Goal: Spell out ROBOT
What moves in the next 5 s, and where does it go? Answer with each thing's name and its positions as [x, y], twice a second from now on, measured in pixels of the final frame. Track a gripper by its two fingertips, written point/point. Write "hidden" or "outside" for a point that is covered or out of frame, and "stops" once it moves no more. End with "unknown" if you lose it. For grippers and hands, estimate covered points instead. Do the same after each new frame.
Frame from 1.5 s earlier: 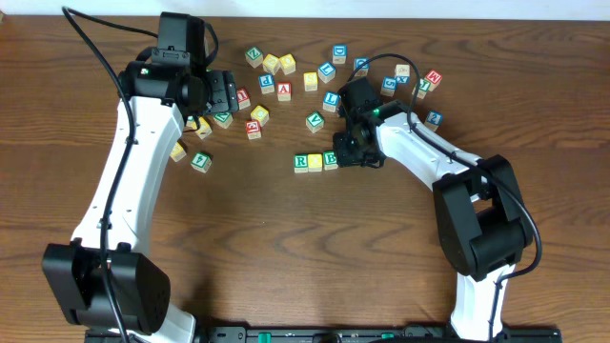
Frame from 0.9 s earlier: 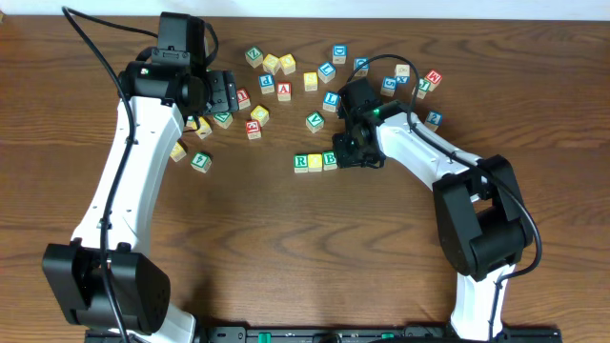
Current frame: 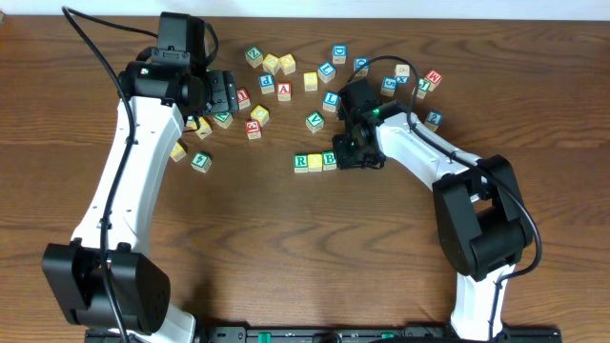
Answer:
robot's left gripper: [185, 98]/[227, 95] [185, 98]/[227, 95] [185, 98]/[227, 95] [185, 98]/[227, 95] [185, 98]/[227, 95] [185, 98]/[227, 95] [185, 98]/[227, 95] [185, 98]/[227, 95] [171, 91]/[218, 86] [152, 95]/[204, 88] [149, 95]/[201, 88]
robot's right gripper: [339, 161]/[352, 160] [339, 163]/[352, 162] [339, 163]/[352, 162] [339, 164]/[352, 163] [338, 164]/[352, 163] [341, 163]/[356, 163] [340, 162]/[354, 162] [340, 163]/[354, 163] [364, 132]/[389, 134] [385, 103]/[417, 107] [396, 83]/[431, 88]

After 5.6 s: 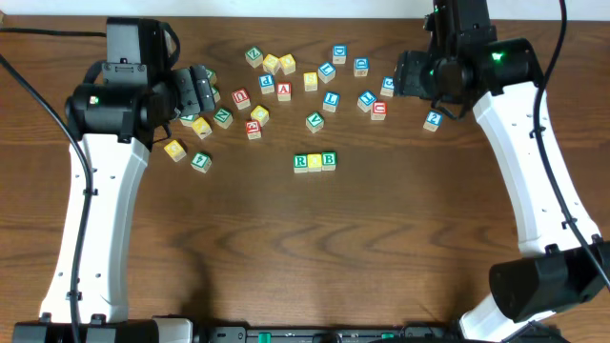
robot's left gripper: [149, 95]/[201, 87] [151, 93]/[203, 86] [152, 91]/[203, 84] [154, 88]/[204, 81] [197, 83]/[239, 81] [202, 88]/[243, 88] [201, 74]/[241, 74] [214, 57]/[255, 59] [259, 36]/[297, 39] [277, 49]/[311, 48] [276, 56]/[303, 50]
robot's right gripper: [396, 78]/[430, 84] [388, 75]/[421, 80] [380, 68]/[412, 73] [360, 66]/[389, 69] [357, 71]/[387, 74] [358, 77]/[389, 80] [358, 77]/[389, 80] [359, 85]/[391, 88] [361, 99]/[393, 101] [370, 120]/[405, 123] [367, 128]/[403, 129]

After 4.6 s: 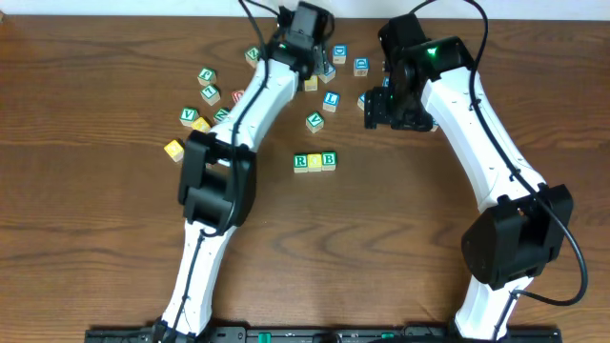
robot's left gripper: [280, 55]/[312, 53] [276, 59]/[303, 52] [280, 54]/[304, 46] [277, 63]/[300, 56] [278, 61]/[295, 56] [280, 63]/[292, 59] [279, 64]/[291, 61] [267, 47]/[280, 45] [283, 96]/[298, 96] [321, 139]/[336, 141] [346, 153]/[360, 155]
robot's right gripper: [370, 123]/[406, 125] [366, 130]/[401, 131] [367, 137]/[401, 138] [366, 137]/[401, 137] [366, 136]/[402, 136] [366, 135]/[403, 136] [365, 133]/[402, 134] [366, 109]/[406, 113] [417, 78]/[452, 93] [423, 77]/[457, 92] [423, 83]/[457, 96]

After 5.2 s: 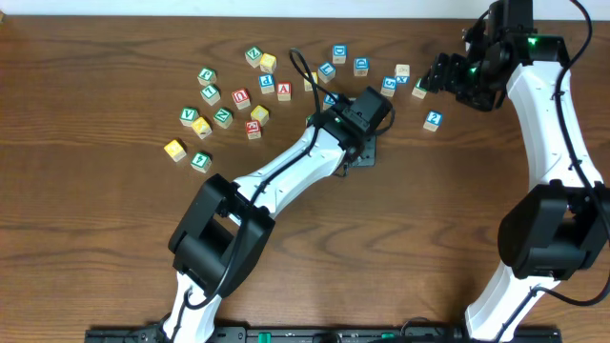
robot's left gripper: [348, 147]/[361, 149] [339, 148]/[352, 149] [338, 149]/[356, 150] [327, 143]/[346, 145] [247, 113]/[270, 111] [215, 115]/[237, 111] [224, 119]/[244, 116] stops
robot's right gripper: [423, 84]/[457, 97] [423, 84]/[457, 97] [423, 85]/[457, 98] [419, 88]/[453, 101] [384, 116]/[395, 117] [365, 142]/[368, 142] [358, 144]/[361, 143] [357, 149]/[358, 149] [355, 158]/[356, 158] [347, 158]/[349, 158] [345, 160]/[349, 160]

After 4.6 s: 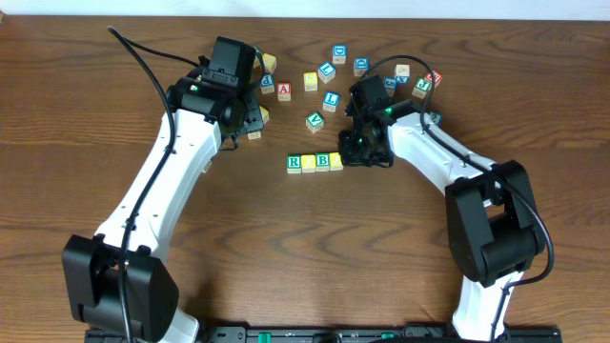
blue T block: hidden hidden [366, 101] [366, 101] [366, 101] [366, 101] [366, 101] [360, 113] [354, 131] [358, 147] [359, 148]
robot's left gripper: [225, 120]/[246, 116] [225, 119]/[246, 117] [195, 98]/[217, 94] [180, 100]/[202, 94] [181, 102]/[203, 97] [182, 103]/[204, 98] stops
robot's right gripper: [346, 158]/[348, 158] [349, 164]/[356, 164] [381, 90]/[407, 91] [370, 60]/[393, 61] [362, 69]/[384, 69] [354, 91]/[374, 86] [356, 96]/[370, 91] [359, 102]/[367, 100] [349, 133]/[357, 130] [358, 157]/[373, 151] [358, 139]/[361, 138]

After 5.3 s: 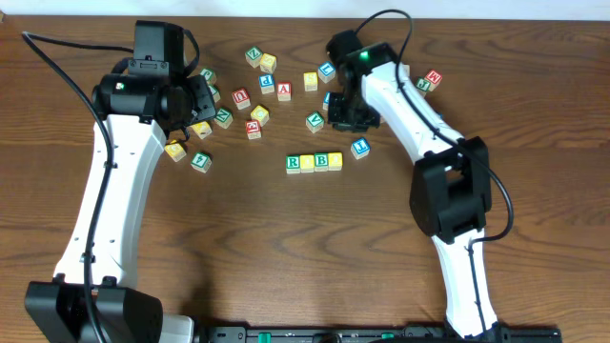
blue T block: [359, 148] [362, 150] [377, 153] [389, 154] [389, 154] [388, 155] [381, 158] [375, 160] [372, 162] hidden [364, 156]
robot's right gripper: [343, 129]/[350, 130] [348, 148]/[349, 148] [362, 158]/[368, 158] [374, 155]/[381, 154] [404, 132]/[410, 133] [399, 147]/[406, 148] [372, 148]/[381, 148] [382, 146]/[394, 147] [383, 175]/[384, 175] [367, 171]/[367, 171] [383, 159]/[383, 159]

